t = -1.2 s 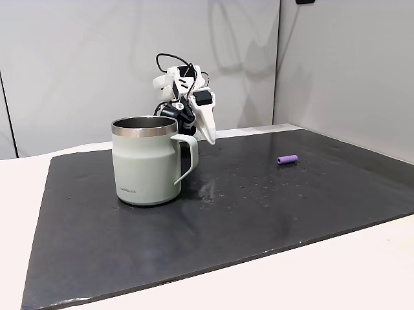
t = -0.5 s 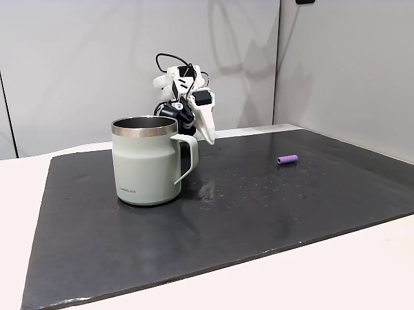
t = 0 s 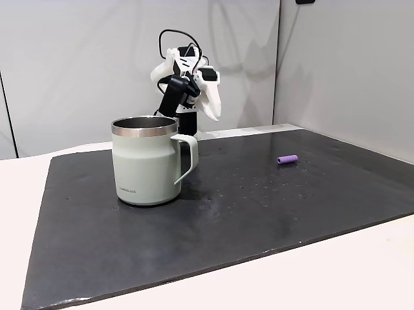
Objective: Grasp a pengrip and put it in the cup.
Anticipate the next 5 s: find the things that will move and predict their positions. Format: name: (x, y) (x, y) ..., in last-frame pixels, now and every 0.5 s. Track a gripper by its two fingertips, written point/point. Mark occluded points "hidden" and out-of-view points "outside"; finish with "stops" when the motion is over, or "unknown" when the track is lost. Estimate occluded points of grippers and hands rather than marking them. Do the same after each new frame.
purple pen grip: (288, 160) (288, 160) (288, 160) (288, 160) (288, 160) (288, 160) (288, 160) (288, 160) (286, 151) (285, 132) (285, 97)
white robot gripper: (219, 117)/(217, 120) (227, 88)/(225, 92) (252, 81)/(250, 85) (268, 101)/(261, 103) (283, 126)/(272, 125) (285, 150)/(276, 145) (285, 157)/(277, 152) (285, 165)/(279, 160) (283, 156)/(279, 152) (281, 136)/(278, 133) (282, 100)/(278, 98)

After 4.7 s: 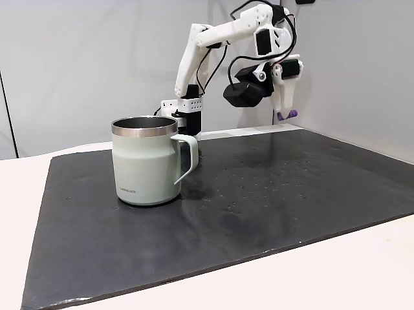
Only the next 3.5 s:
purple pen grip: (287, 115) (283, 85) (250, 72) (204, 68) (158, 64) (147, 66) hidden hidden
white robot gripper: (284, 118)/(280, 116) (281, 88)/(277, 86) (246, 74)/(243, 74) (199, 70)/(196, 71) (151, 65)/(150, 68) (139, 61)/(139, 71) (138, 39)/(139, 72) (138, 37)/(140, 70)

